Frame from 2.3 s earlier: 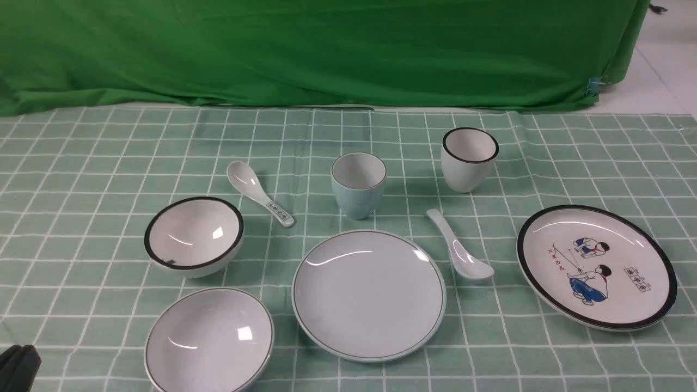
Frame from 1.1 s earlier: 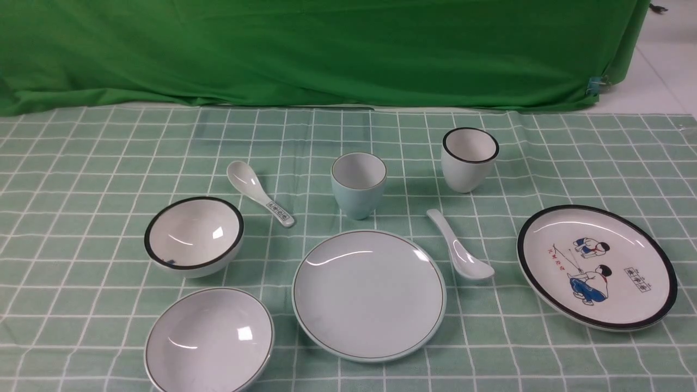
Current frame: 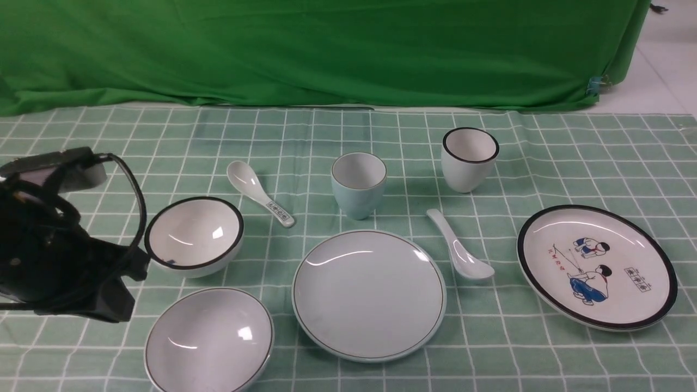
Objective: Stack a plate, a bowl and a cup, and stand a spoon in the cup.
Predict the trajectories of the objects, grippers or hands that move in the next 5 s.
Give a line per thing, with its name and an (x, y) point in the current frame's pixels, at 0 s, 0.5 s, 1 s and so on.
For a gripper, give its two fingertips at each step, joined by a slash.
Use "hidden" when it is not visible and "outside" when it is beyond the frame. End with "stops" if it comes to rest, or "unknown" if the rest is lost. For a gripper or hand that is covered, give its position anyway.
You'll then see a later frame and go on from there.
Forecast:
pale blue bowl: (209, 342) (209, 342) (209, 342) (267, 315) (325, 288) (376, 270) stops
pale blue cup: (358, 185) (358, 185) (358, 185) (358, 185) (358, 185) (358, 185) (358, 185) (358, 185) (358, 185) (366, 158) (375, 201)
robot's left gripper: (111, 306)/(113, 306) (145, 304)/(148, 305) (136, 301)/(176, 315) (160, 324)/(165, 326) (304, 205)/(306, 206) (328, 258)/(330, 258) (318, 253)/(339, 257) (322, 111)/(347, 115) (315, 152)/(345, 158) (324, 145)/(327, 146) (346, 206)/(349, 207)
robot's right gripper: outside (655, 355)/(657, 354) (651, 337)/(654, 336) (650, 333)/(654, 332) (646, 327)/(652, 326) (645, 328)/(652, 326) (645, 327)/(651, 326) (644, 327)/(652, 325) (644, 326)/(652, 324) (643, 318)/(650, 316) (640, 302)/(648, 300)

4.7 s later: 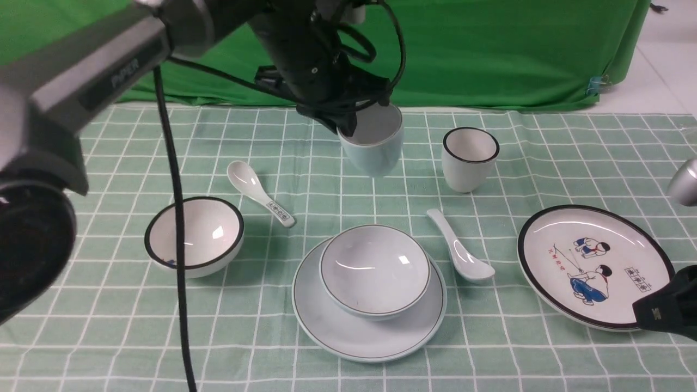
pale blue cup: (371, 139) (378, 242) (378, 263) stops
plain pale ceramic spoon: (461, 247) (461, 247) (461, 247) (461, 247) (461, 239) (463, 218) (465, 198) (396, 173) (364, 195) (362, 226) (362, 232)
robot's left gripper: (340, 120)/(343, 121) (352, 231)/(355, 233) (343, 231)/(354, 235) (310, 177)/(338, 190) (253, 203)/(255, 204) (215, 267)/(216, 268) (214, 268)/(215, 268) (221, 256)/(222, 256) stops
robot's right gripper: (641, 310)/(649, 308) (640, 298)/(648, 296) (639, 289)/(647, 288) (600, 205)/(610, 204) (457, 196)/(486, 187) (414, 240)/(439, 231) (423, 185)/(434, 181) (361, 117)/(376, 111) (337, 166)/(350, 158) (334, 207)/(352, 196) (382, 213)/(401, 201)

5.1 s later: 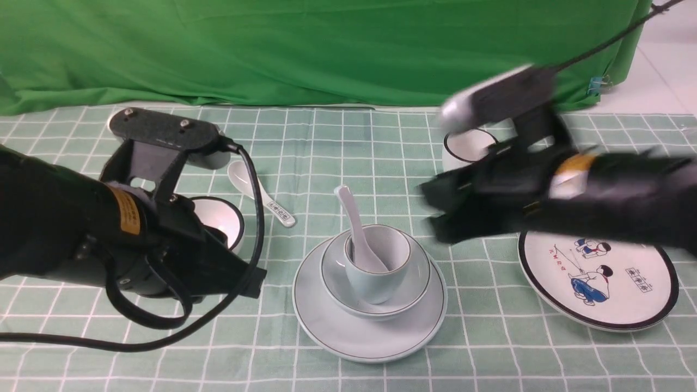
robot's left gripper: (218, 253)/(219, 254) (204, 239)/(205, 239) (76, 259)/(78, 260) (49, 252)/(50, 253) (8, 309)/(10, 309) (23, 354)/(24, 354) stops
robot's right gripper: (450, 183)/(463, 175) outside outside outside outside outside outside outside outside outside outside

